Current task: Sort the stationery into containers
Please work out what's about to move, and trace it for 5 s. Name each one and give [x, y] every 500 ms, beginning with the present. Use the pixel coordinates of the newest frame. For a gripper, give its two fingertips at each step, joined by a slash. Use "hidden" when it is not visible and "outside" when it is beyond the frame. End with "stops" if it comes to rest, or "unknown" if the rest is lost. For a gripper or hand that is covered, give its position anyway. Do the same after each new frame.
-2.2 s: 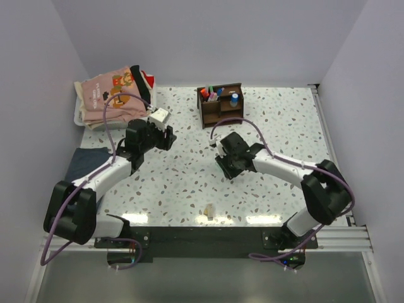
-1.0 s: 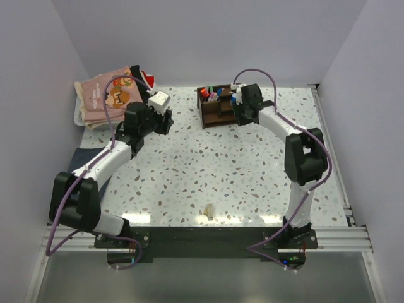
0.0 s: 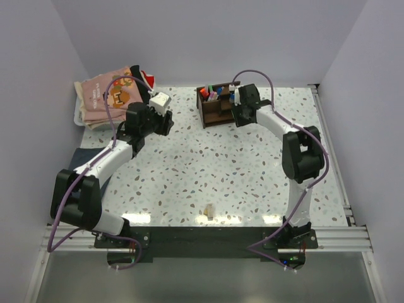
robot's left gripper: [163, 117]/[173, 122] [163, 118]/[173, 123] [163, 118]/[173, 123] [163, 118]/[173, 124] [163, 119]/[173, 125] [163, 124]/[173, 129] [194, 166]/[194, 178] [211, 187]/[205, 194] [212, 201]/[205, 205] [214, 204]/[207, 208] [213, 205]/[207, 208]
robot's right gripper: [237, 124]/[242, 122] [235, 121]/[240, 120] [235, 116]/[239, 114] [235, 112]/[239, 111] [232, 112]/[242, 109] [237, 127]/[247, 124] [238, 153]/[249, 149] [269, 131]/[282, 130] [269, 142]/[281, 141] [270, 145]/[282, 144] [270, 145]/[282, 145]

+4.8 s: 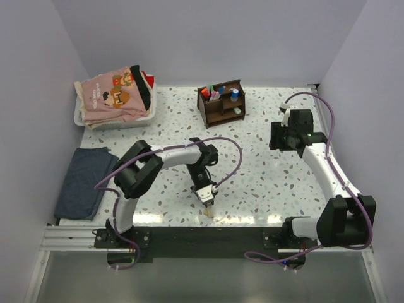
long beige eraser: [210, 211] [210, 211] [214, 194] [222, 159] [226, 144] [226, 145] [225, 147] [225, 146] [226, 144] [232, 136] [236, 118]
robot's left gripper: [213, 205]/[208, 208] [212, 205]/[207, 208] [212, 189]/[209, 192] [219, 147]/[218, 151] [222, 141]/[222, 144] [223, 143]/[223, 146] [221, 143]/[221, 147] [222, 143]/[221, 146] [221, 140]/[220, 146] [203, 123]/[206, 132] [197, 126]/[202, 135]
robot's right gripper: [270, 145]/[282, 145] [270, 145]/[282, 145] [272, 139]/[279, 139] [269, 113]/[269, 113] [241, 131]/[246, 130] [230, 150]/[231, 142] [233, 151]/[234, 142] [229, 151]/[230, 143] [230, 147]/[230, 145] [235, 139]/[237, 137] [237, 123]/[240, 122]

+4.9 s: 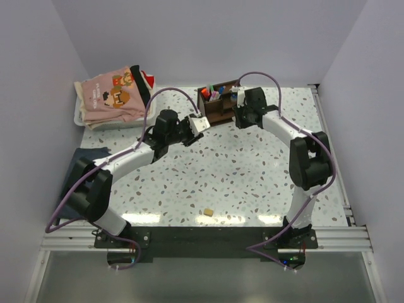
robot's left gripper: [198, 126]/[202, 134] [197, 125]/[201, 134] [197, 126]/[201, 135] [197, 128]/[201, 136] [198, 127]/[202, 136] [190, 137]/[194, 146] [175, 143]/[180, 152] [169, 134]/[176, 142] [167, 137]/[174, 145] stops
robot's right gripper: [237, 125]/[240, 124] [234, 118]/[237, 117] [232, 114]/[235, 114] [231, 114]/[236, 112] [230, 117]/[237, 115] [227, 160]/[233, 156] [213, 201]/[219, 191] [212, 214]/[218, 202] [211, 216]/[217, 205] [211, 217]/[216, 207] [210, 215]/[213, 209]

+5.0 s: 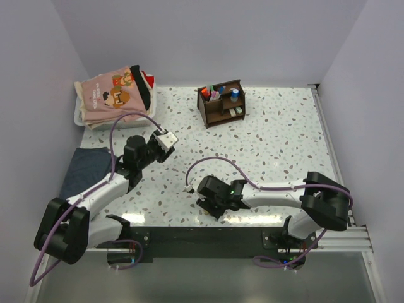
small tan eraser: [208, 212] hidden hidden hidden hidden hidden [210, 189] [234, 133] [230, 115] [228, 112] hidden
robot's left gripper: [166, 138]/[173, 146] [166, 138]/[173, 146] [167, 139]/[174, 147] [167, 139]/[174, 147] [167, 140]/[174, 148] [168, 141]/[175, 149] [169, 136]/[176, 145] [169, 119]/[178, 127] stops
robot's right gripper: [210, 214]/[213, 209] [213, 210]/[215, 199] [215, 213]/[212, 201] [210, 214]/[206, 203] [210, 214]/[207, 206] [211, 212]/[208, 206] [213, 195]/[213, 193] [236, 132]/[237, 131] [231, 118]/[233, 117] [228, 115]/[230, 114] [226, 116]/[228, 115]

